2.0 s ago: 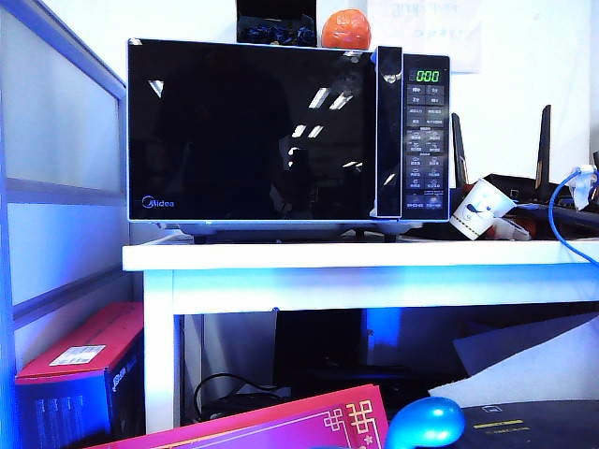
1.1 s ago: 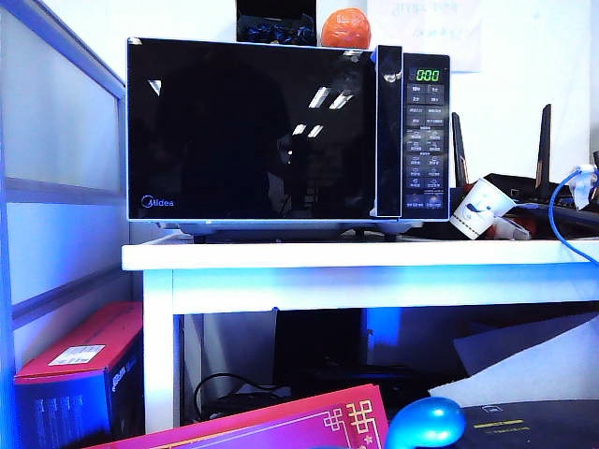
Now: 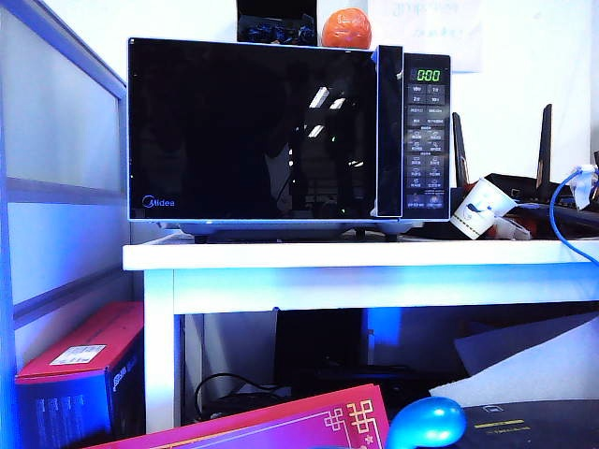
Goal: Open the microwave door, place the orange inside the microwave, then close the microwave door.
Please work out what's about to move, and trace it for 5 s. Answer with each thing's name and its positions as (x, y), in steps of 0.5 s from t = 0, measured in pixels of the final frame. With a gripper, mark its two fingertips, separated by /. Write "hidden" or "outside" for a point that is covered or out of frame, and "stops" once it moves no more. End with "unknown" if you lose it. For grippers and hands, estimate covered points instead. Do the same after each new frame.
robot's right gripper: outside outside outside (403, 52)/(403, 52) (366, 68)/(410, 74) (365, 97)/(408, 101) (361, 116)/(404, 119) (369, 120)/(408, 123) (372, 118)/(392, 119) (374, 118)/(395, 119) (376, 114)/(397, 115)

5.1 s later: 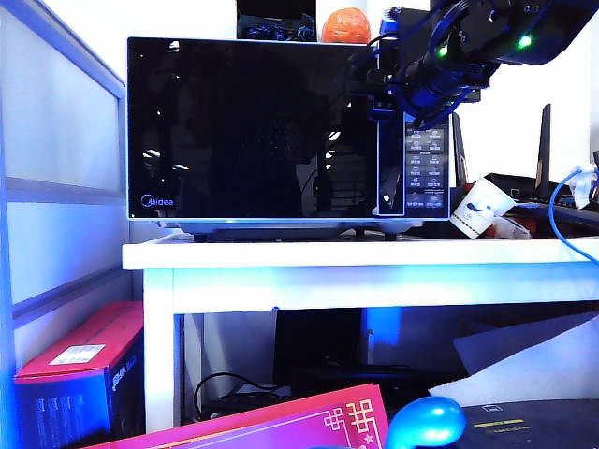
robot's left gripper: outside outside outside outside (223, 21)/(223, 21) (224, 28)/(224, 28) (226, 29)/(226, 29) (226, 29)/(226, 29) (226, 30)/(226, 30) (226, 29)/(226, 29) outside
robot's right gripper: (376, 114)/(397, 115) (362, 90)/(402, 95) (356, 51)/(394, 58) (350, 45)/(387, 54) (348, 44)/(384, 53) (349, 36)/(385, 46) outside outside (413, 39)/(432, 52) (385, 59)/(403, 71) (378, 46)/(390, 65)

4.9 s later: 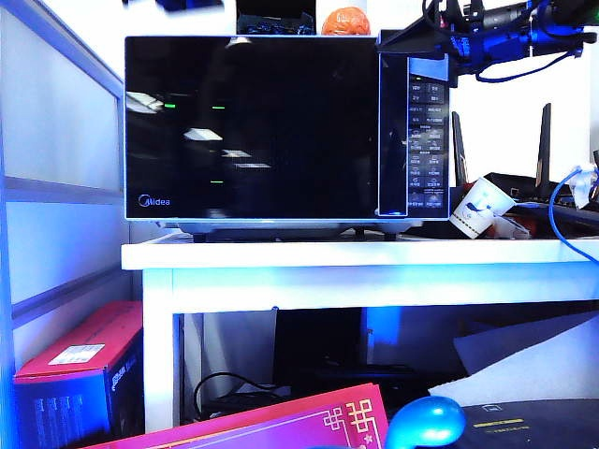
robot's left gripper: (226, 0)/(226, 0) outside (232, 21)/(232, 21) outside (238, 10)/(238, 10) (240, 16)/(240, 16) (240, 18)/(240, 18) (241, 22)/(241, 22) (243, 27)/(243, 27) outside outside
robot's right gripper: (379, 47)/(391, 66) (377, 26)/(383, 54) (378, 15)/(382, 47) (379, 9)/(381, 43) (380, 5)/(380, 40) outside/(380, 46) outside/(407, 28) (418, 11)/(428, 31) (418, 31)/(428, 38) (414, 81)/(427, 86) (395, 81)/(406, 87)

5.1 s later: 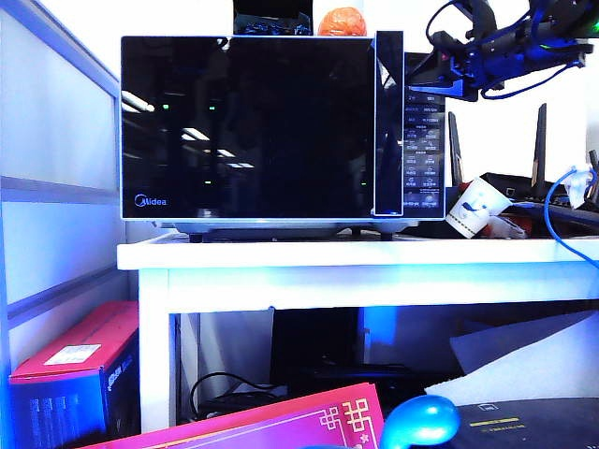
black microwave door: (262, 127) (257, 124) (251, 123) (251, 126) (252, 126) (256, 127) (260, 129) (262, 126) (265, 118) stops
orange: (343, 32) (336, 32) (330, 32) (331, 32) (333, 32) (337, 32) (341, 31) (343, 31) (343, 31) hidden hidden
robot's left gripper: outside outside (256, 21)/(256, 21) (257, 23)/(257, 23) (257, 25)/(257, 25) (258, 31)/(258, 31) (258, 31)/(258, 31) (262, 26)/(262, 26) (267, 5)/(267, 5) (268, 14)/(268, 14) (268, 15)/(268, 15)
robot's right gripper: (394, 79)/(404, 86) (387, 54)/(393, 63) (384, 38)/(390, 47) (385, 38)/(391, 45) (387, 35)/(394, 41) (383, 16)/(391, 21) (408, 43)/(418, 46) (390, 86)/(399, 90) (368, 70)/(375, 75) (361, 61)/(367, 67) (357, 43)/(362, 50)

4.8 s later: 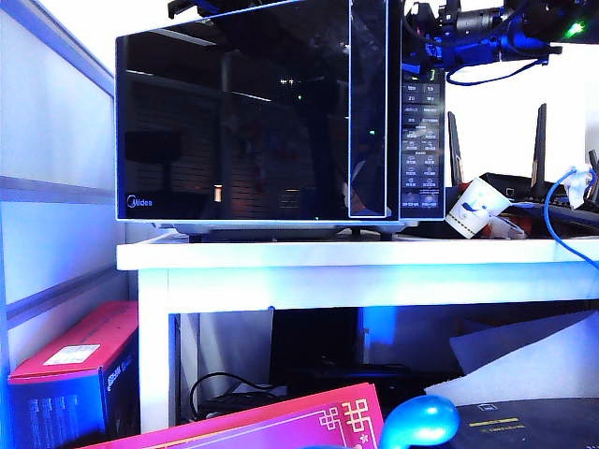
black microwave door: (263, 115) (262, 114) (256, 113) (245, 113) (234, 113) (207, 113) (170, 113) (127, 114) (100, 114) stops
robot's left gripper: (268, 11)/(268, 11) (268, 19)/(268, 19) (266, 3)/(266, 3) outside outside outside (260, 30)/(260, 30) (254, 52)/(254, 52) stops
robot's right gripper: (360, 49)/(365, 55) (353, 30)/(356, 37) (327, 15)/(330, 25) outside/(305, 4) outside outside outside outside outside outside/(360, 6) (314, 27)/(354, 33)

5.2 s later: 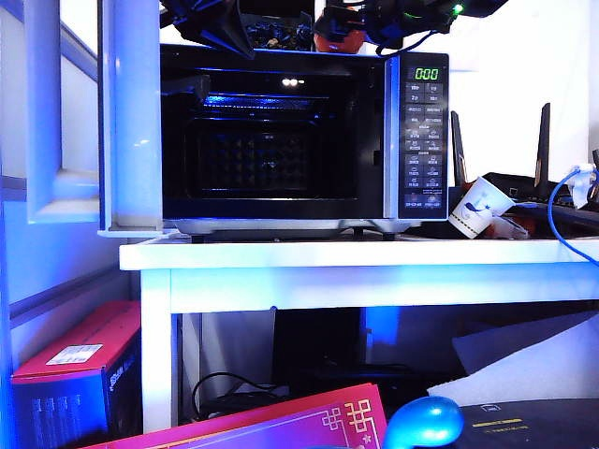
black microwave door: (98, 114) (97, 114) (85, 114) (74, 114) (71, 114) stops
orange: (339, 31) (339, 21) (331, 13) (299, 74) (279, 154) (264, 172) (268, 170) (268, 162) (267, 162) (266, 170) (267, 176)
robot's left gripper: (256, 55)/(256, 55) (256, 55)/(256, 55) (254, 64)/(254, 64) (246, 67)/(246, 67) (243, 69)/(243, 69) (238, 73)/(238, 73) (238, 74)/(238, 74) (236, 80)/(236, 80) (237, 80)/(237, 80) (236, 82)/(236, 82) (235, 86)/(235, 86)
robot's right gripper: (315, 31)/(351, 37) (313, 26)/(345, 32) outside (278, 72)/(308, 80) (253, 161)/(283, 163) (237, 173)/(267, 169) (244, 170)/(277, 162) (247, 155)/(280, 149) (245, 163)/(279, 157) (242, 169)/(277, 163) (240, 171)/(281, 164)

